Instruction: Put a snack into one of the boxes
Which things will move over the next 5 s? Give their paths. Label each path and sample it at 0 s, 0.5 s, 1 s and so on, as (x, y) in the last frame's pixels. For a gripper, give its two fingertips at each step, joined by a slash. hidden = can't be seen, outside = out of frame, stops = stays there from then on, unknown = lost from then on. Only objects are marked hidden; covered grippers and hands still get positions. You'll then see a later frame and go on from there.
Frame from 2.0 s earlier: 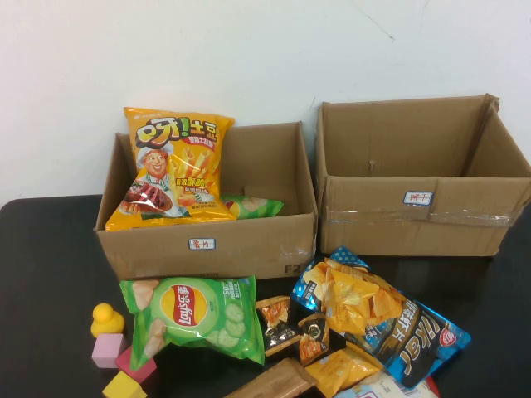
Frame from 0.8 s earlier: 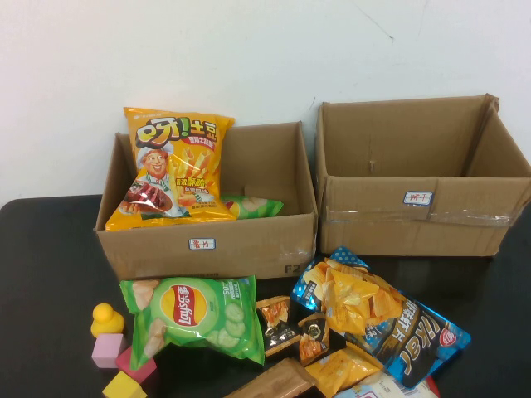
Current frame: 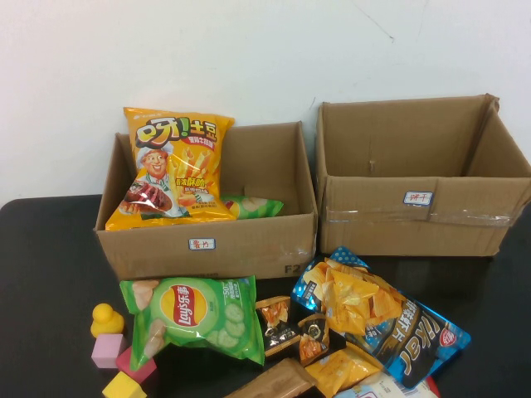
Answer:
red and white snack bag: (387, 393) (387, 393) (387, 393) (387, 393) (387, 393) (358, 393) (341, 393) (339, 394) (339, 394) (341, 395) (343, 396)
flat brown snack packet: (270, 386) (270, 386) (270, 386) (270, 386) (270, 386) (262, 384) (245, 385) stops
small yellow snack packet: (343, 370) (343, 370) (343, 370) (343, 370) (343, 370) (338, 366) (334, 363) stops

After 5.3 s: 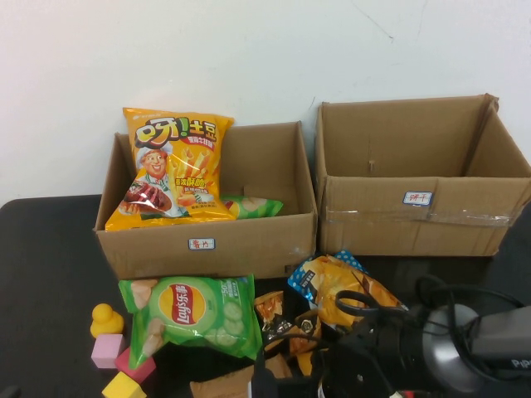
red and white snack bag: (344, 396) (343, 352) (299, 252) (260, 174) (263, 168) stops
blue and black chip bag: (376, 323) (382, 314) (385, 308) stops
small yellow snack packet: (332, 363) (340, 362) (350, 366) (355, 371) stops
small yellow snack packet: (341, 298) hidden (349, 318) stops
right gripper: outside outside (296, 294)/(301, 276) (259, 197)/(262, 169) (267, 116)/(265, 89) (336, 171)/(328, 157) (433, 280)/(421, 265) (497, 312)/(482, 293) (525, 314)/(508, 293) (527, 316)/(511, 295) (526, 312)/(508, 290)

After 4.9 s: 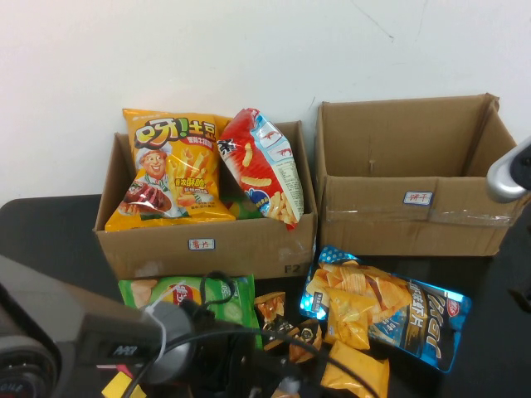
green Lay's chip bag: (193, 317) (193, 317) (193, 317) (193, 317) (193, 317) (190, 315) (187, 313) (166, 309) stops
left gripper: outside outside outside outside outside outside outside (331, 353)/(344, 346) (283, 368)/(300, 364) outside outside
right gripper: (526, 313)/(509, 291) (524, 308)/(507, 287) (523, 304)/(505, 284) (519, 300)/(502, 280) (528, 288)/(515, 269) outside outside outside outside outside outside

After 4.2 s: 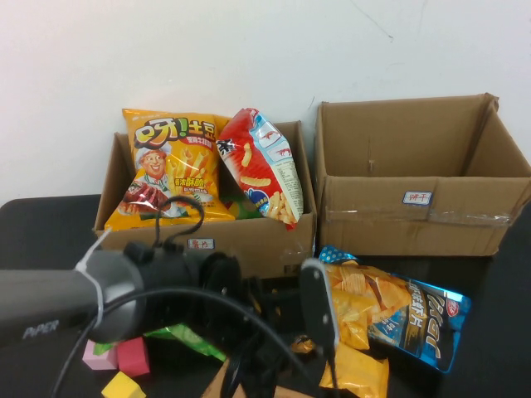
flat brown snack packet: (280, 395) hidden hidden hidden hidden hidden (430, 112) hidden hidden hidden hidden
left gripper: (246, 396)/(265, 396) outside outside outside outside outside (365, 149)/(351, 110) (267, 149)/(272, 125) (120, 261)/(141, 242) (70, 331)/(72, 317) (40, 373)/(30, 362)

